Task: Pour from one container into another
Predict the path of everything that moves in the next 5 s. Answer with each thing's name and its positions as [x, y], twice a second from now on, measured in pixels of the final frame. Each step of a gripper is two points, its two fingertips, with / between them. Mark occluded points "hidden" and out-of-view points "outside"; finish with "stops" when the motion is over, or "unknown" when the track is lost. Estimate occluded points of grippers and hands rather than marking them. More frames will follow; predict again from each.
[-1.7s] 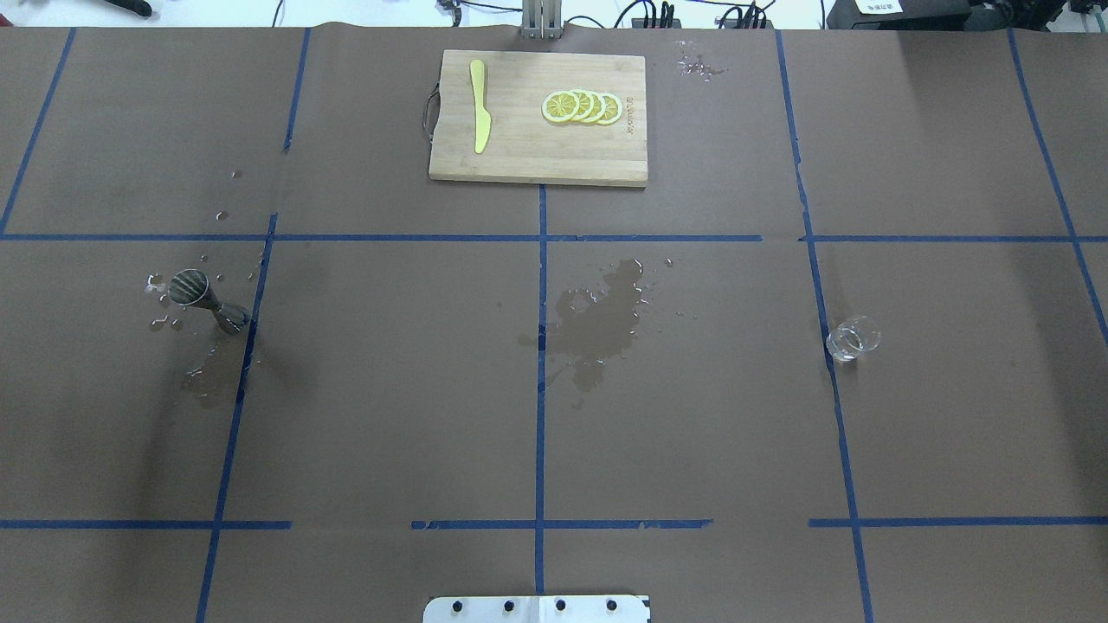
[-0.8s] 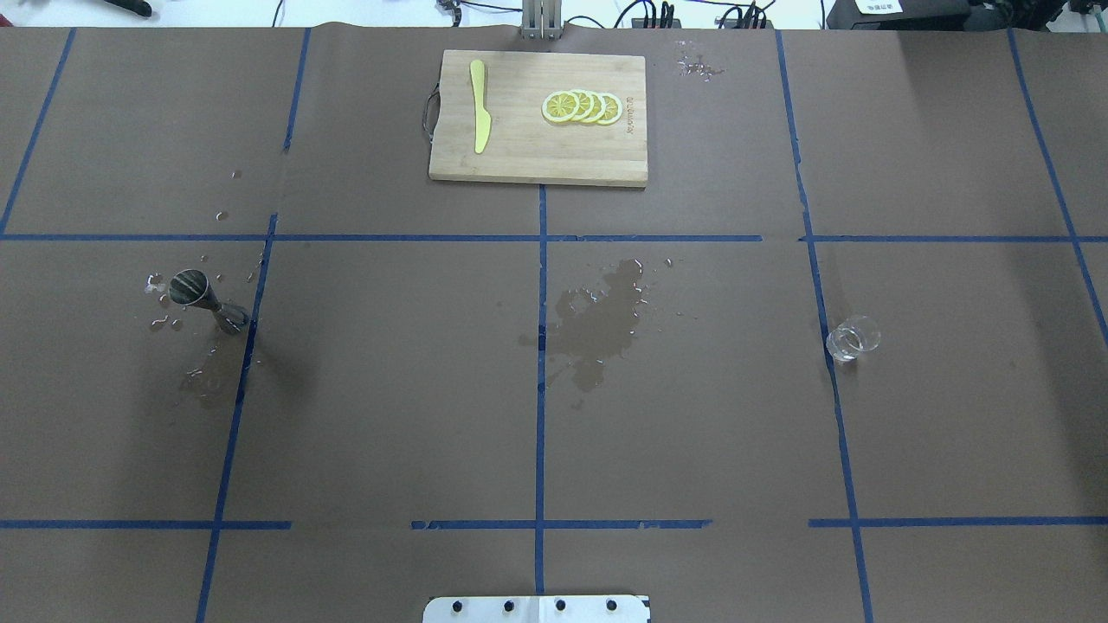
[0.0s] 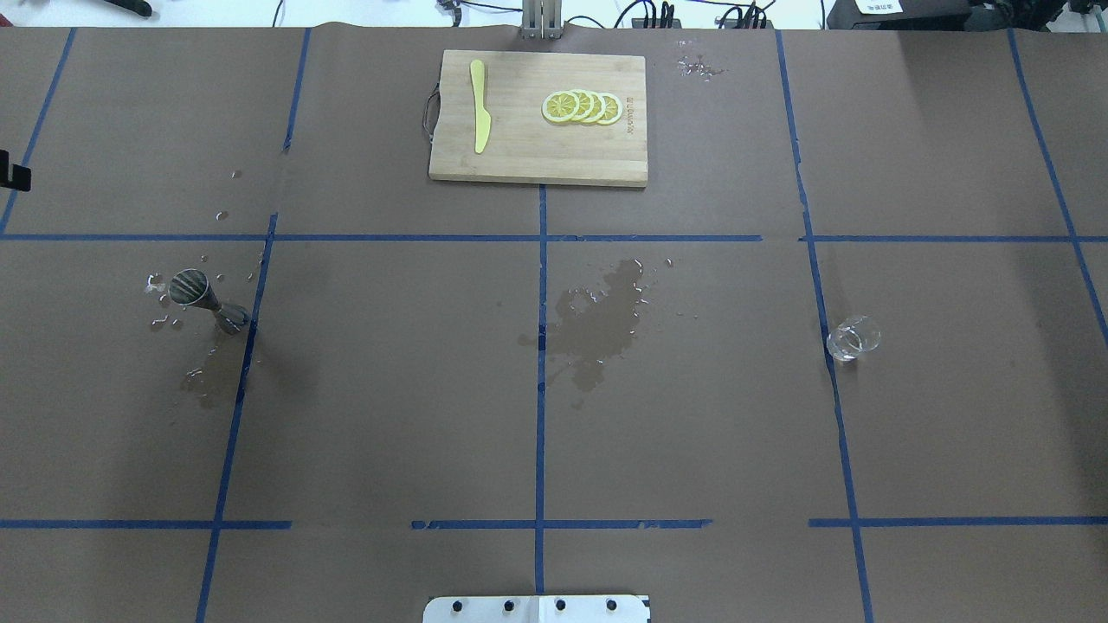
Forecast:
robot's left gripper: outside/[26, 180] [8, 277]/[83, 267] [64, 339]/[139, 329] [112, 372]/[185, 357] [162, 339]/[229, 325] [189, 325]/[252, 311] [184, 318]/[246, 307] [188, 315]/[249, 306] [181, 297]/[241, 288] [190, 290]/[245, 281] [200, 291]/[249, 283]
robot's right gripper: outside outside outside outside [1058, 213]/outside [969, 255]/[1048, 255] [923, 305]/[1000, 307] [930, 328]/[1005, 326] [909, 344]/[984, 341] [905, 356]/[976, 351] [901, 368]/[970, 361]

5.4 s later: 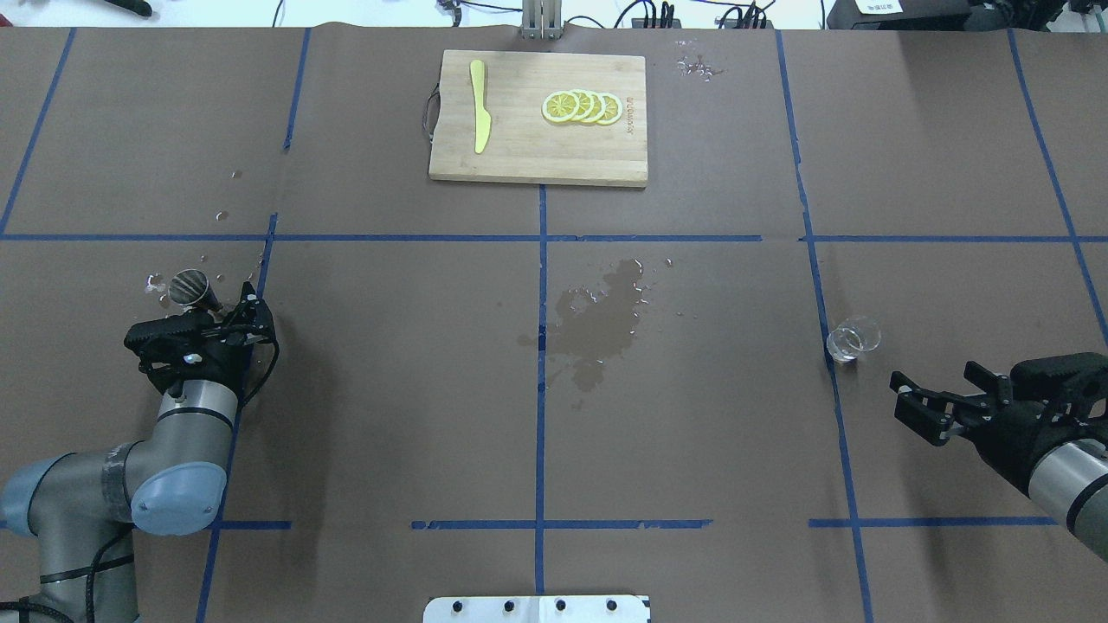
steel jigger: [208, 301] [208, 301] [202, 290] [202, 277] [219, 245] [244, 238] [253, 235] stops
robot's left gripper: [207, 289]/[252, 281] [206, 285]/[243, 278] [210, 272]/[224, 269] [225, 253]/[238, 251] [238, 233]/[252, 232] [266, 224]/[280, 224] stops
robot's right gripper: [894, 376]/[964, 367] [893, 379]/[962, 369] [892, 380]/[961, 371] [892, 381]/[962, 371] [877, 389]/[946, 379] [851, 387]/[918, 377] [840, 371]/[903, 364] [828, 346]/[889, 341] [826, 336]/[886, 332] [818, 336]/[875, 332] [813, 335]/[863, 332]

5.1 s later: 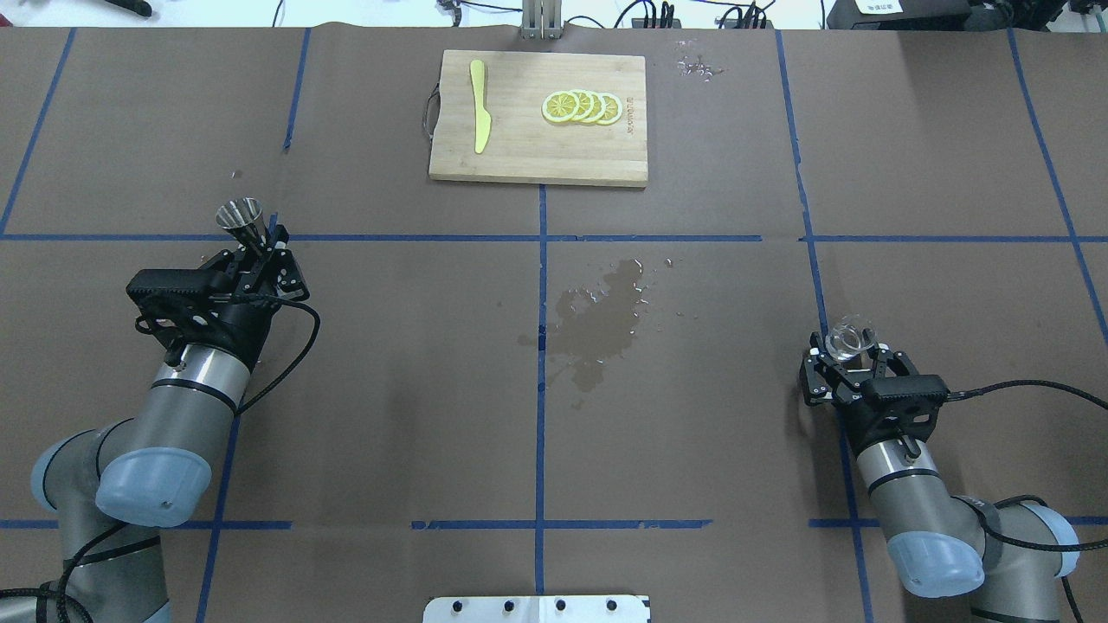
steel jigger: [255, 235] [257, 235] [266, 232] [310, 229] [355, 227] [422, 243] [477, 265] [514, 281] [532, 283] [550, 279] [568, 276]
small clear glass beaker: [848, 339] [846, 336] [843, 327] [834, 306] [825, 283] [804, 240] [759, 219] [709, 202] [685, 213] [658, 221] [631, 229]
robot's left gripper: [269, 225]/[283, 225] [273, 224]/[288, 224] [280, 221]/[295, 221] [309, 218]/[324, 220] [371, 218]/[386, 220] [435, 239]/[449, 243] [490, 264]/[503, 271] [528, 282]/[539, 289] [554, 280]/[565, 288] [570, 277]/[580, 285] [583, 276]/[594, 284]
robot's right gripper: [813, 334]/[863, 331] [817, 333]/[856, 330] [820, 319]/[855, 315] [808, 304]/[843, 297] [796, 275]/[832, 264] [780, 243]/[815, 226] [736, 227]/[771, 205] [690, 214]/[725, 189] [668, 230]/[701, 202] [618, 240]/[647, 208] [609, 244]/[635, 209]

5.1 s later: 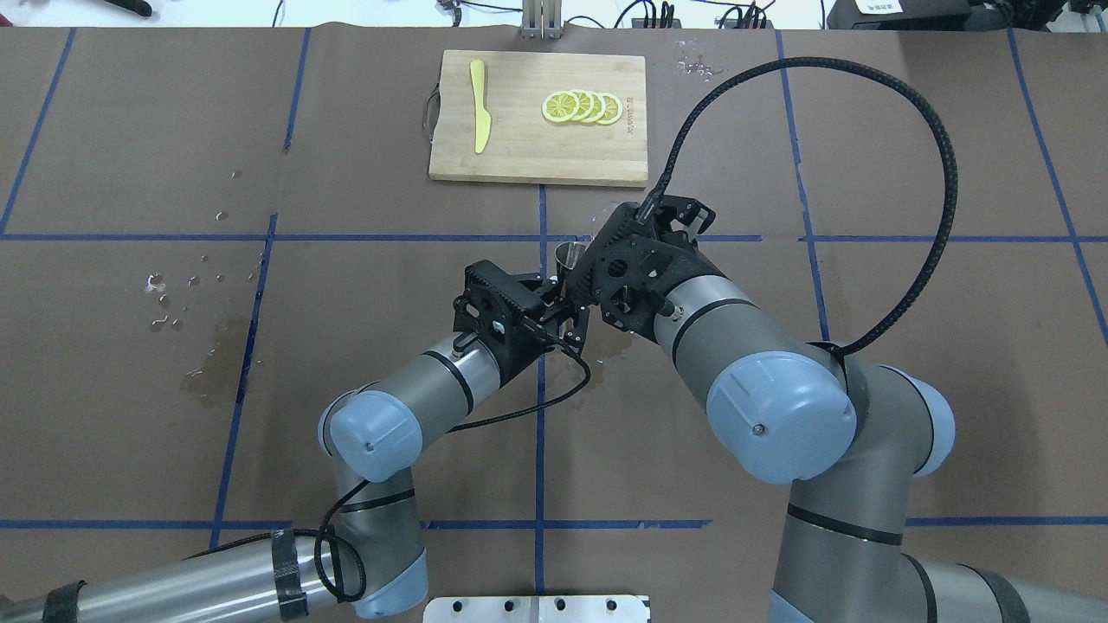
small clear glass beaker: [627, 230] [626, 211] [628, 193] [627, 184] [623, 184] [615, 188] [614, 190] [607, 201] [606, 207] [604, 202] [602, 193]
robot's right gripper: [609, 244]/[635, 208] [618, 225]/[641, 187] [616, 206]/[635, 166] [622, 199]/[636, 157] [620, 201]/[631, 159] [623, 200]/[630, 157] [627, 194]/[630, 152] [621, 207]/[621, 165] [623, 209]/[619, 169] [619, 205]/[617, 163] [613, 203]/[623, 161]

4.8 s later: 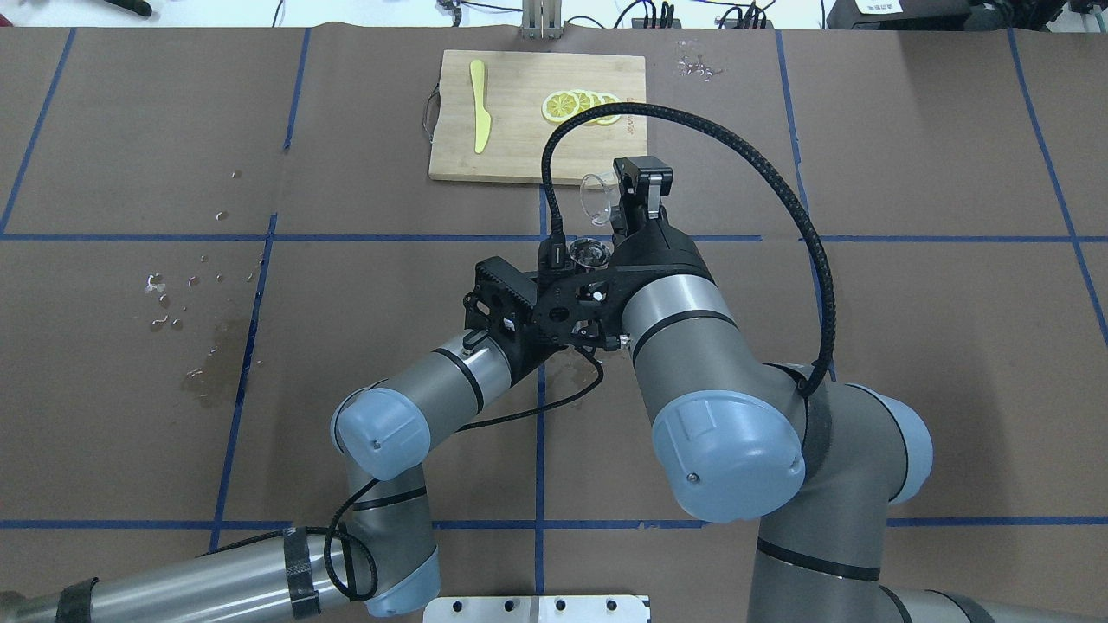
steel jigger: [587, 272] [582, 267] [568, 260] [519, 217] [408, 180] [319, 174] [209, 182] [124, 198] [145, 241] [166, 283] [171, 293]
small clear glass beaker: [602, 197] [601, 187] [604, 175] [665, 165] [741, 206] [770, 236] [811, 237] [850, 238] [869, 248] [888, 258] [884, 267]
robot's left gripper: [598, 273]/[610, 281] [598, 268]/[609, 276] [571, 245]/[582, 252] [513, 199]/[525, 206] [400, 170]/[412, 176] [280, 175]/[293, 180] [190, 168]/[203, 170] [148, 190]/[161, 189] [173, 238]/[187, 237] [181, 264]/[194, 264] [185, 277]/[199, 276]
robot's right gripper: [616, 204]/[621, 162] [604, 194]/[621, 152] [613, 177]/[644, 138] [670, 180]/[713, 152] [715, 225]/[759, 213] [763, 247]/[806, 243] [785, 228]/[827, 231] [818, 240]/[858, 244] [849, 246]/[885, 252] [856, 251]/[892, 256] [851, 261]/[887, 266]

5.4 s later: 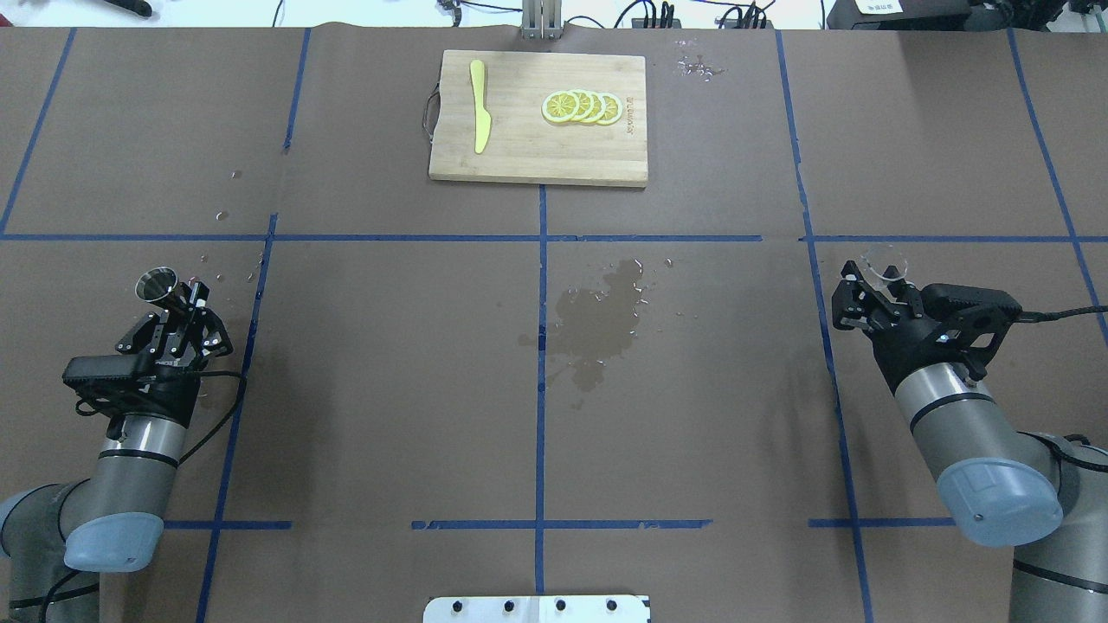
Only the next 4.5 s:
steel jigger: [175, 299] [182, 302] [188, 304] [191, 305] [197, 312] [201, 317] stops
small clear glass beaker: [881, 273] [881, 275] [880, 278] [879, 281] [878, 282] [877, 283] [875, 285] [873, 291] [871, 301] [868, 312]
robot's left gripper: [195, 282]/[208, 281] [200, 283]/[214, 283] [202, 284]/[216, 284] [204, 285]/[217, 284] [200, 285]/[222, 284] [200, 286]/[225, 285] [197, 287]/[229, 286] [189, 299]/[254, 299] [191, 305]/[256, 310] [179, 316]/[243, 323]
robot's right gripper: [848, 266]/[885, 270] [848, 267]/[884, 272] [848, 271]/[885, 275] [847, 273]/[884, 277] [846, 274]/[882, 278] [844, 275]/[880, 278] [842, 277]/[878, 280] [841, 277]/[877, 281] [841, 288]/[876, 292] [838, 301]/[873, 305]

